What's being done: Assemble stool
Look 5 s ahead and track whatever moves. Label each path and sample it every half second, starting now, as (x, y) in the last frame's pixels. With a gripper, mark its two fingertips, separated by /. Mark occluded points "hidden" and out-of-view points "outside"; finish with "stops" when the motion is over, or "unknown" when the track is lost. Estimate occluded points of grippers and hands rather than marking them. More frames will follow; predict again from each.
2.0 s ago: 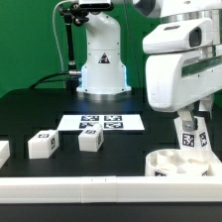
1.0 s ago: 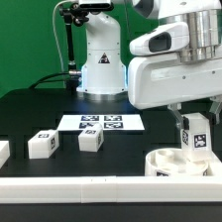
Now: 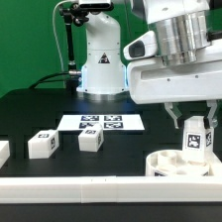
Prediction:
white stool leg: (198, 140) (200, 140) (202, 140) stops
gripper: (185, 128)/(206, 127) (189, 127)/(205, 129) (194, 125)/(205, 129) (200, 124)/(205, 130) (202, 119)/(214, 128) (200, 116)/outside (193, 119)/outside (194, 119)/outside (195, 123)/outside (205, 123)/outside (207, 124)/(216, 115)

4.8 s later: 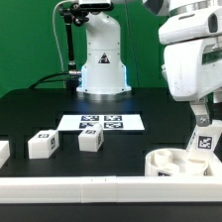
white stool leg: (204, 141) (204, 141) (205, 142) (205, 143) (204, 143) (202, 143) (200, 143) (197, 143) (194, 142) stops
gripper: (206, 124)/(220, 114) (210, 128)/(205, 120) (204, 133)/(200, 126) (201, 132)/(200, 128) (196, 133)/(202, 128) (191, 133)/(205, 128) (187, 132)/(206, 128) (184, 131)/(206, 128) (186, 129)/(207, 128) (191, 127)/(207, 129) (197, 126)/(206, 129)

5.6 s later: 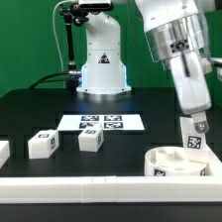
gripper: (201, 125)/(202, 130) (202, 125)/(199, 131) (203, 108)/(210, 113) (194, 110)/(220, 110) (195, 108)/outside (193, 111)/outside (194, 115)/outside (195, 118)/(218, 107) (194, 119)/(216, 107) (191, 122)/(212, 112) (193, 123)/(210, 115)

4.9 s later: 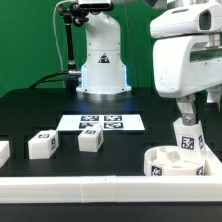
white stool leg: (191, 141) (191, 141) (191, 140) (189, 138) (188, 137) (188, 137) (188, 137) (188, 137) (188, 138) (186, 137) (190, 137)
gripper: (193, 123)/(210, 115) (185, 130)/(202, 121) (183, 134)/(199, 125) (197, 132)/(207, 126) (201, 129)/(202, 129) (200, 129)/(203, 128) (191, 132)/(205, 124) (186, 135)/(201, 125) (186, 136)/(197, 128) (187, 135)/(195, 129) (185, 134)/(202, 130)

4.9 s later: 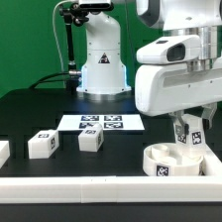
white stool leg: (190, 137) (192, 137) (193, 137) (194, 137) (198, 137) (201, 137) (200, 138) (198, 139) (195, 139) stops
round white stool seat: (173, 161) (173, 161) (173, 161) (173, 160) (173, 159) (173, 158) (171, 156) (170, 154) (170, 157) stops
gripper: (186, 134)/(201, 130) (183, 133)/(204, 132) (182, 133)/(203, 132) (183, 132)/(202, 133) (188, 131)/(200, 134) (195, 128)/(204, 133) (197, 129)/(198, 135) (199, 130)/(191, 136) (197, 120)/(190, 130) (194, 104)/(191, 112) (183, 107)/(185, 113)

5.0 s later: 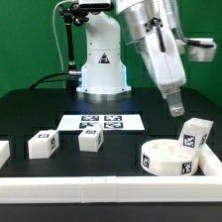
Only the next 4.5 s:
gripper: (183, 107)/(185, 113) (145, 110)/(155, 114) (128, 114)/(155, 118) (122, 119)/(160, 119) (79, 128)/(116, 126) (66, 129)/(102, 128) (65, 130)/(99, 128) (64, 135)/(96, 133) (65, 136)/(96, 139) (65, 137)/(96, 139)

